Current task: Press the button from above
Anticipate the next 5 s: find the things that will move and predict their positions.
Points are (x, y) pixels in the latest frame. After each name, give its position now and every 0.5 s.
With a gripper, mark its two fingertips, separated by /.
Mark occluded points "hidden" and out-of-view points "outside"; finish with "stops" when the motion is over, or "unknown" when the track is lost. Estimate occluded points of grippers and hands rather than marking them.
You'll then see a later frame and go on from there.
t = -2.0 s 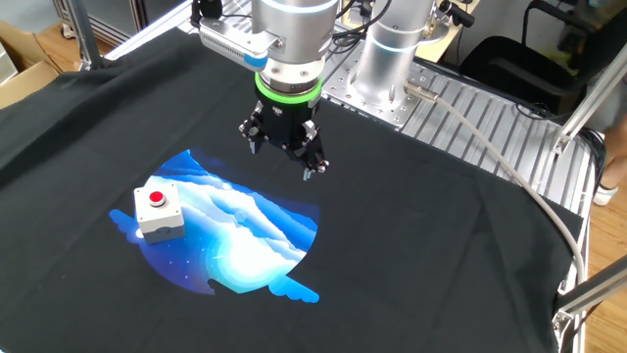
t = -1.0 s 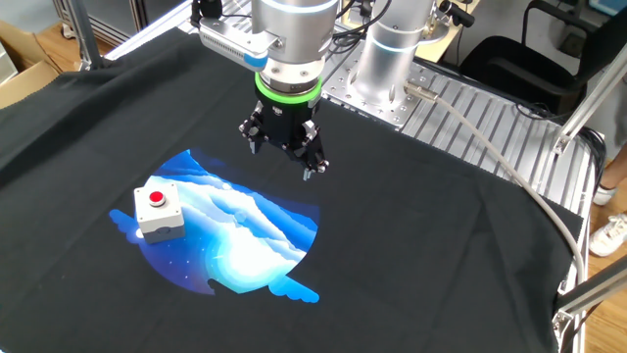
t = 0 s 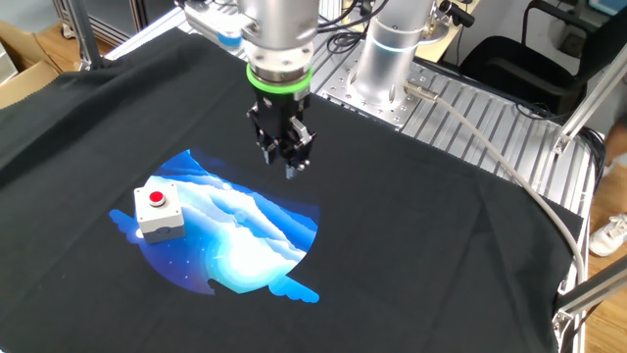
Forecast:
gripper: (293, 175)/(273, 161) (284, 170)/(282, 169) (283, 170)/(283, 170) (283, 170)/(283, 170) (283, 170)/(283, 170) (282, 170)/(282, 170) (282, 170)/(282, 170) (280, 170)/(280, 170) (259, 170)/(259, 170) (226, 171)/(226, 171) (198, 172)/(198, 172)

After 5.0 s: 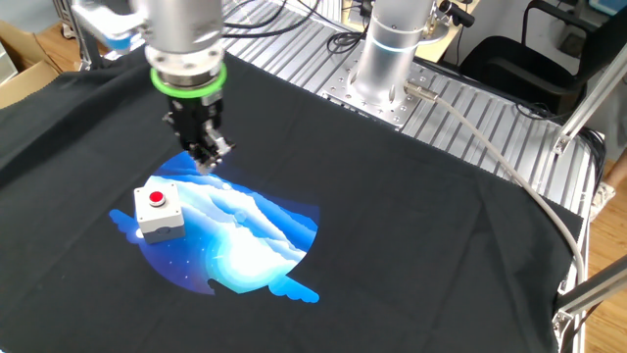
gripper: (198, 172)/(198, 172) (181, 171)/(181, 171) (163, 178)/(163, 178) (153, 185)/(153, 185) (155, 190)/(155, 190) (157, 197)/(157, 197) (156, 198)/(156, 198) (157, 198)/(157, 198) (158, 197)/(158, 197) (150, 178)/(150, 178) (152, 169)/(152, 169)

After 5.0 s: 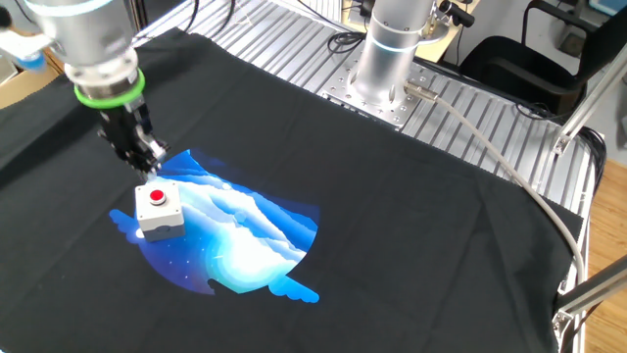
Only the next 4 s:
gripper: (151, 171)/(151, 171) (151, 171)/(151, 171) (157, 165)/(157, 165) (181, 159)/(181, 159) (209, 156)/(209, 156) (226, 154)/(226, 154) stops

